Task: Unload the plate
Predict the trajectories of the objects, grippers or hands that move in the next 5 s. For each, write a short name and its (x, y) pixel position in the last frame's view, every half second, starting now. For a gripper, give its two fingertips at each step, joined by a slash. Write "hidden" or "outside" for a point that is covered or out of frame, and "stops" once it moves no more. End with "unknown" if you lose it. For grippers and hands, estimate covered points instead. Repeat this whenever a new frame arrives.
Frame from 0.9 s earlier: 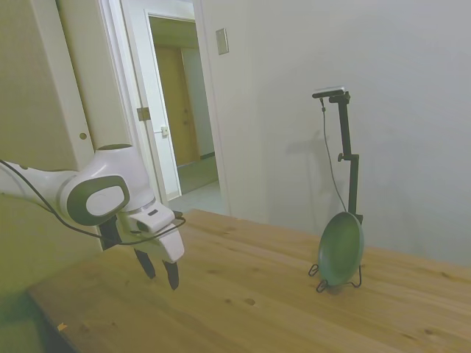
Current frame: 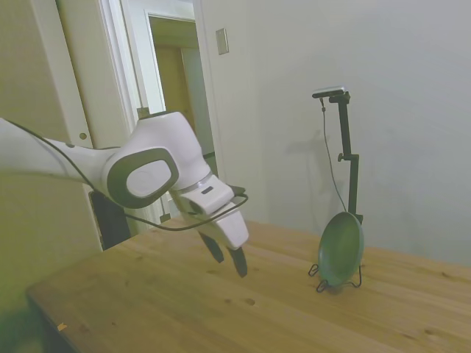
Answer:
green plate: (341, 249) (341, 249) (341, 249) (341, 249) (341, 249) (341, 249) (341, 249) (341, 249) (343, 249) (343, 244) (332, 224)
robot gripper: (221, 262)/(244, 277) (263, 245)/(290, 262) (299, 243)/(331, 259) (337, 246)/(372, 261) (347, 243)/(380, 254) (346, 242)/(377, 249) (350, 247)/(377, 252) (356, 249)/(374, 253) (361, 251)/(368, 253) (362, 247)/(365, 248) (350, 224)/(352, 225)

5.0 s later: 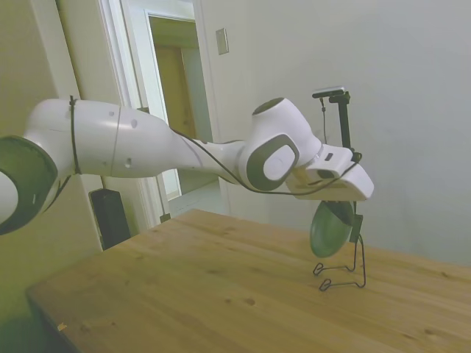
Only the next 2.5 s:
green plate: (332, 224) (259, 204) (222, 232) (240, 262) (248, 275) (247, 277)
robot gripper: (350, 224)/(352, 225) (274, 206)/(277, 207) (238, 240)/(241, 240) (256, 270)/(259, 270) (265, 283)/(268, 284) (264, 279)/(272, 283)

